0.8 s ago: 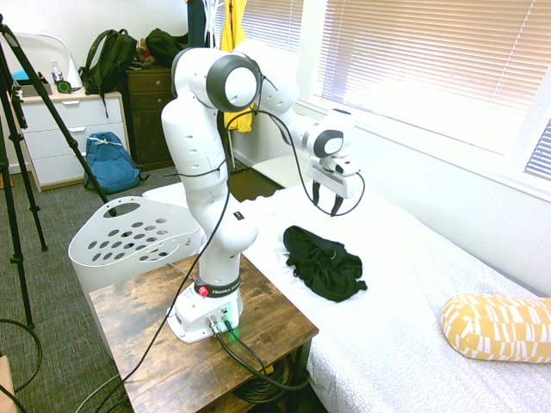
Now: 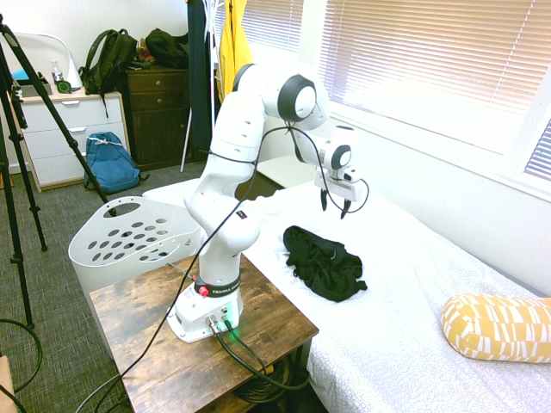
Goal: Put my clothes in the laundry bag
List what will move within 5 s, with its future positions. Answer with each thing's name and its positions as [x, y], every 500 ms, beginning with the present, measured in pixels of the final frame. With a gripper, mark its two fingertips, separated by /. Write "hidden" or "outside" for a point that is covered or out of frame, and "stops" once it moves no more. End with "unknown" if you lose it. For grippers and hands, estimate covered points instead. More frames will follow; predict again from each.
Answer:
black garment: [324, 263] [324, 263] [324, 263] [324, 263] [323, 263] [323, 263] [322, 252] [307, 202] [254, 164] [188, 148] [172, 178]
gripper: [343, 217]/[327, 209] [339, 250]/[325, 243] [326, 273]/[313, 264] [319, 276]/[308, 268] [315, 274]/[309, 269] [312, 271]/[311, 270] [316, 236]/[316, 235] [310, 173]/[309, 173] [254, 112]/[254, 112] [194, 116]/[194, 116] [161, 136]/[160, 136]

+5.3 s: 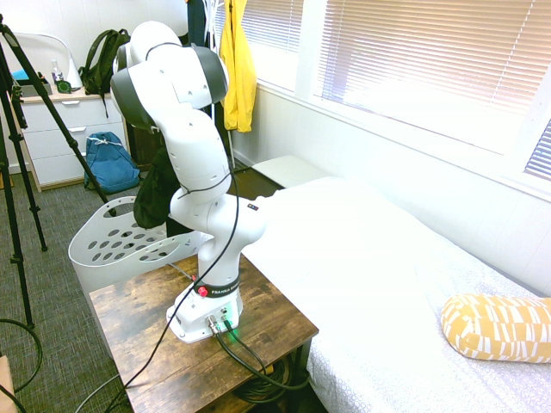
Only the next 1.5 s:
gripper: [168, 154]/[167, 154] [162, 161]/[161, 161] [166, 161]/[159, 161] [236, 161]/[222, 160]

